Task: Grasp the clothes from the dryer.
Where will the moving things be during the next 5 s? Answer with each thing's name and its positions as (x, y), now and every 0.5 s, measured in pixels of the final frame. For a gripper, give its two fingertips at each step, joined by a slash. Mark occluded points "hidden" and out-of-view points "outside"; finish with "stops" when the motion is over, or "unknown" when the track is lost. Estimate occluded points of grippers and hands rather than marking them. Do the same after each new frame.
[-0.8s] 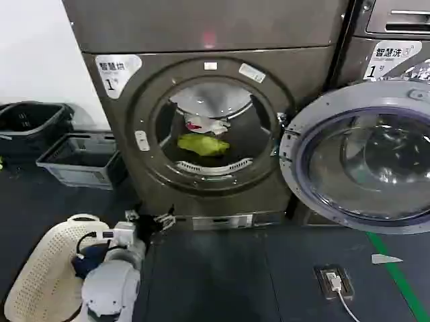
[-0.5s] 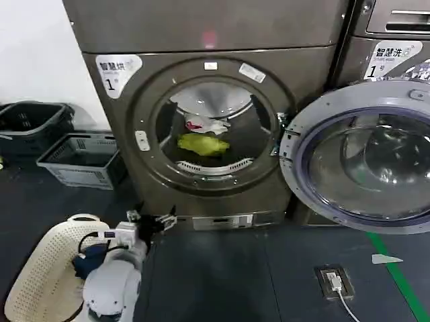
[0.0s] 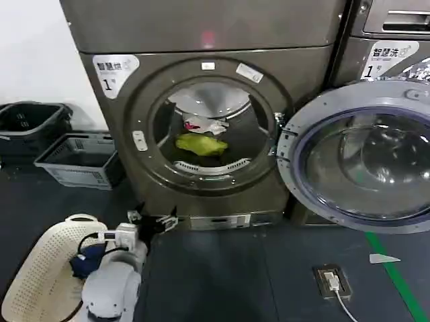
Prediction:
yellow-green cloth: (201, 144) (189, 145) (179, 145) (171, 145) (168, 146) (166, 151) (163, 159) (162, 167) (160, 175) (158, 184) (158, 190)
black two-finger gripper: (144, 202)/(177, 205) (146, 201)/(177, 205) (146, 200)/(178, 205) (146, 200)/(178, 205) (146, 201)/(178, 205) (145, 201)/(177, 205) (144, 201)/(176, 205) (143, 201)/(175, 205) (141, 200)/(174, 204) (141, 199)/(173, 203) (142, 194)/(173, 197)

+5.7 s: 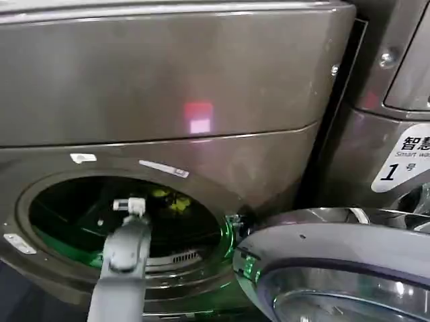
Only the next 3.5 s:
black two-finger gripper: (144, 187)/(172, 190) (147, 172)/(175, 176) (140, 175)/(168, 180) (136, 185)/(163, 187) (140, 192)/(166, 195) (155, 194)/(164, 195) (153, 186)/(158, 187) (155, 165)/(160, 166)

